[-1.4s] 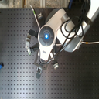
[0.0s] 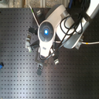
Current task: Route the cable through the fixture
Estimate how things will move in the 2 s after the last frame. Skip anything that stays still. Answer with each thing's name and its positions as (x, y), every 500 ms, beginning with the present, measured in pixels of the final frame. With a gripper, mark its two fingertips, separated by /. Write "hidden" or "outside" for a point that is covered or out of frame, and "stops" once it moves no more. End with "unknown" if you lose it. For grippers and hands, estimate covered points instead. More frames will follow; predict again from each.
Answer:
robot's right gripper: (49, 40)/(49, 39) (49, 40)/(49, 39) (49, 39)/(50, 38) (49, 37)/(49, 36) (48, 37)/(49, 36)

